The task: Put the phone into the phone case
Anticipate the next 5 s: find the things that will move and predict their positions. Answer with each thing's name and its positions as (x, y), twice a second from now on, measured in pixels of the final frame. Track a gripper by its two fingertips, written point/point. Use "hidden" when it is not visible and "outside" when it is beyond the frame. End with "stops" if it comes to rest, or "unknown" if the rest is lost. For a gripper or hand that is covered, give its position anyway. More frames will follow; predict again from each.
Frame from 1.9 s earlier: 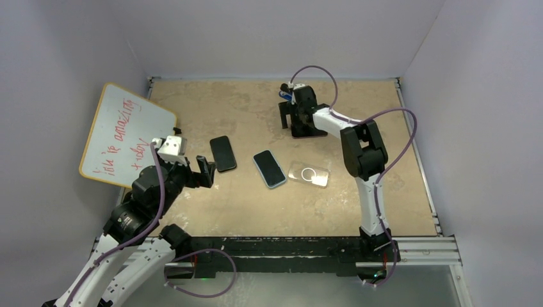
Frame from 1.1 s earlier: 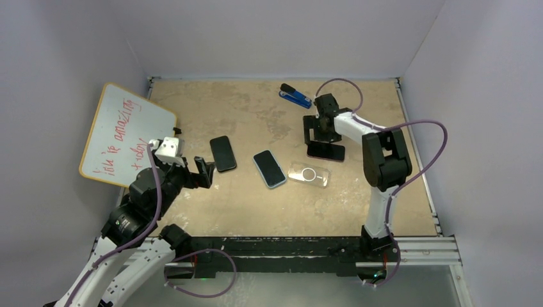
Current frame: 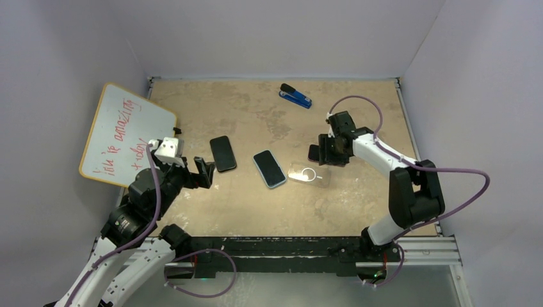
clear phone case with white ring: (309, 175) (309, 175) (309, 175) (307, 179) (305, 195) (290, 211) stops
robot's left gripper: (187, 157)/(215, 162) (187, 157)/(215, 162) (191, 159)/(218, 164) (209, 165)/(234, 169) (219, 168)/(242, 172) (220, 169)/(243, 173) (219, 166)/(241, 176) stops
robot's right gripper: (321, 163)/(334, 163) (324, 171)/(331, 171) (327, 174)/(329, 175) (328, 182)/(329, 182) (328, 203)/(328, 203) (306, 217)/(312, 220) (304, 178)/(326, 180) (319, 146)/(341, 146) (318, 145)/(338, 146) (318, 156)/(338, 156) (316, 160)/(337, 158)

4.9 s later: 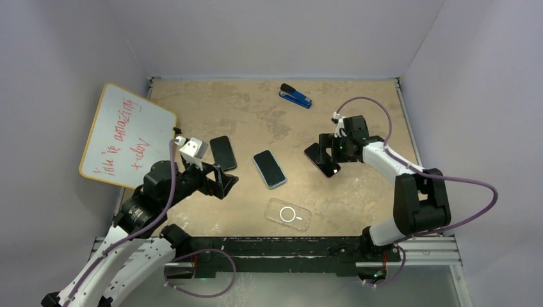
black phone with pink rim: (322, 159) (322, 160) (321, 161) (317, 176) (319, 188) (317, 191) (314, 194) (305, 198) (283, 204) (277, 205) (277, 206)
clear phone case with white ring: (288, 215) (288, 215) (288, 215) (288, 215) (288, 215) (287, 216) (286, 217) (285, 215) (279, 215) stops
robot's left gripper: (216, 166)/(238, 177) (218, 172)/(240, 178) (232, 188)/(250, 189) (248, 206)/(261, 208) (256, 206)/(265, 207) (263, 206)/(267, 207) (263, 203)/(269, 205) (266, 205)/(267, 205) (258, 204)/(259, 205) (256, 202)/(259, 203) (246, 197)/(256, 197)
robot's right gripper: (317, 160)/(338, 159) (312, 160)/(333, 154) (312, 162)/(328, 156) (308, 176)/(325, 173) (309, 187)/(327, 187) (311, 192)/(329, 191) (306, 191)/(323, 190) (297, 197)/(312, 193) (282, 203)/(287, 200) (277, 203)/(288, 196) (263, 207)/(283, 194)

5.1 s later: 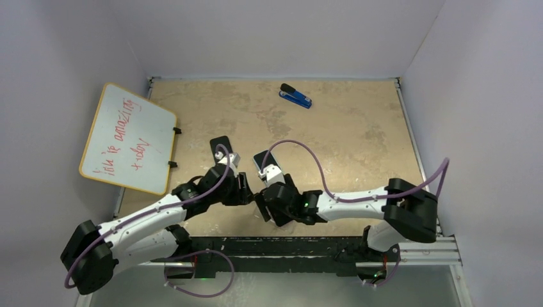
black phone with pink rim: (277, 206) (278, 207) (278, 208) (280, 211) (281, 212) (280, 216) (279, 219) stops
robot's left gripper: (243, 198)/(254, 197) (241, 207)/(250, 206) (250, 213)/(255, 212) (255, 210)/(258, 209) (257, 209)/(262, 209) (263, 208)/(264, 208) (262, 204)/(263, 204) (261, 203)/(262, 203) (258, 192)/(266, 192) (251, 200)/(259, 201) (255, 217)/(263, 217)
robot's right gripper: (262, 207)/(282, 193) (266, 207)/(283, 194) (270, 208)/(285, 197) (271, 212)/(285, 200) (271, 213)/(285, 199) (272, 217)/(283, 202) (269, 224)/(278, 207) (268, 227)/(276, 209) (271, 229)/(281, 210) (270, 221)/(283, 204) (277, 218)/(289, 209)

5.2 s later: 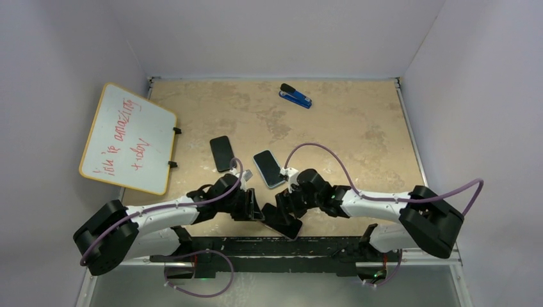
black phone with pink rim: (281, 221) (279, 228) (277, 232) (276, 232) (275, 232) (274, 233) (275, 232) (275, 221) (277, 197) (278, 187) (277, 187)
clear phone case with white ring: (281, 221) (279, 228) (277, 232) (276, 232) (275, 232) (274, 233) (275, 232) (275, 221) (277, 197) (278, 187) (277, 187)
robot's left gripper: (257, 218)/(264, 218) (257, 219)/(260, 219) (257, 220)/(259, 219) (256, 220)/(259, 220) (256, 221)/(258, 221) (256, 221)/(259, 221) (257, 222)/(259, 221) (254, 210)/(267, 209) (262, 193)/(274, 196) (276, 194)/(278, 195) (277, 195)/(277, 196)
robot's right gripper: (273, 221)/(286, 211) (270, 223)/(282, 218) (270, 222)/(280, 222) (269, 219)/(276, 220) (270, 221)/(272, 221) (267, 220)/(273, 221) (272, 221)/(272, 221) (275, 206)/(275, 206) (285, 178)/(286, 178) (283, 177)/(283, 177) (285, 198)/(286, 191)

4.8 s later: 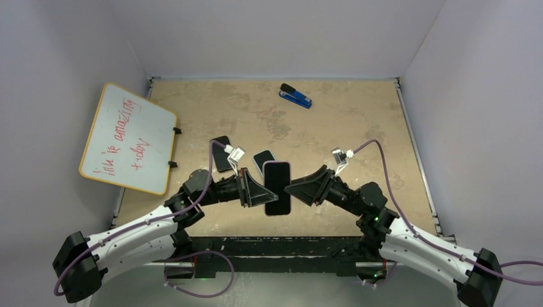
black phone with pink rim: (277, 188) (277, 185) (275, 189) (273, 198) (273, 206) (272, 200) (269, 187) (274, 185) (290, 178) (309, 171) (313, 174)
clear phone case with white ring: (277, 188) (277, 185) (275, 189) (273, 198) (273, 206) (272, 200) (269, 187) (274, 185) (290, 178) (309, 171) (313, 174)
robot's left gripper: (277, 195)/(278, 196) (278, 192)/(278, 193) (276, 194)/(277, 194) (272, 206)/(273, 207) (271, 212)/(272, 213) (269, 203)/(270, 205) (270, 195)/(271, 196) (261, 187)/(271, 196) (241, 178)/(259, 190) (233, 177)/(254, 188) (232, 177)/(253, 188)
robot's right gripper: (285, 188)/(286, 183) (281, 204)/(282, 199) (280, 206)/(280, 206) (280, 200)/(284, 192) (277, 187)/(277, 186) (277, 187)/(281, 182) (273, 188)/(275, 187) (274, 190)/(275, 190) (298, 171)/(299, 171) (314, 170)/(314, 170) (314, 170)/(319, 172)

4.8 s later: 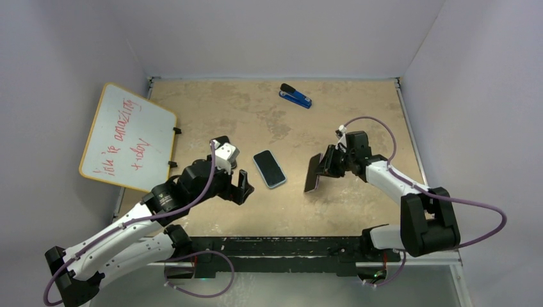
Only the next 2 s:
robot's left gripper: (233, 177)/(253, 188) (232, 176)/(252, 187) (229, 173)/(251, 182) (225, 159)/(248, 166) (225, 157)/(247, 162)
robot's right gripper: (314, 171)/(317, 172) (316, 172)/(324, 174) (317, 172)/(337, 177) (327, 159)/(347, 161) (331, 157)/(351, 159)

